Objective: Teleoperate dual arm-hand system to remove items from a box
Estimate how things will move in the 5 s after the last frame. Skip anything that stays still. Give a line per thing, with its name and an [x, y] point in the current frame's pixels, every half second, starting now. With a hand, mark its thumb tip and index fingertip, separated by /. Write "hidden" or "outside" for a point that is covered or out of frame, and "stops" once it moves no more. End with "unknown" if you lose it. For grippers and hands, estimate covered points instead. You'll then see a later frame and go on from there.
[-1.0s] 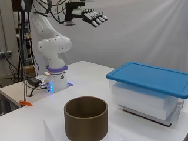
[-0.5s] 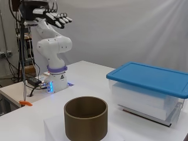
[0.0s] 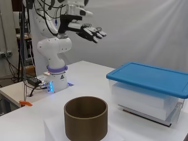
blue plastic lid: [156, 79] [156, 79] [156, 78] [162, 66] [179, 39] [164, 52] [151, 62] hidden hidden hidden hidden
red and white snack packet: hidden hidden hidden [138, 80] [138, 80] [138, 80] [138, 80] [138, 80] [138, 80] [123, 72] [107, 63]
five-fingered robot hand: [92, 40]/[105, 35] [105, 58]/[122, 54] [116, 69]/[136, 66] [129, 49]/[144, 46] [167, 28]/[173, 13] [147, 34]/[158, 25] [130, 40]/[147, 37] [129, 50]/[148, 49] [129, 60]/[150, 61] [115, 60]/[131, 59] [101, 60]/[113, 56]

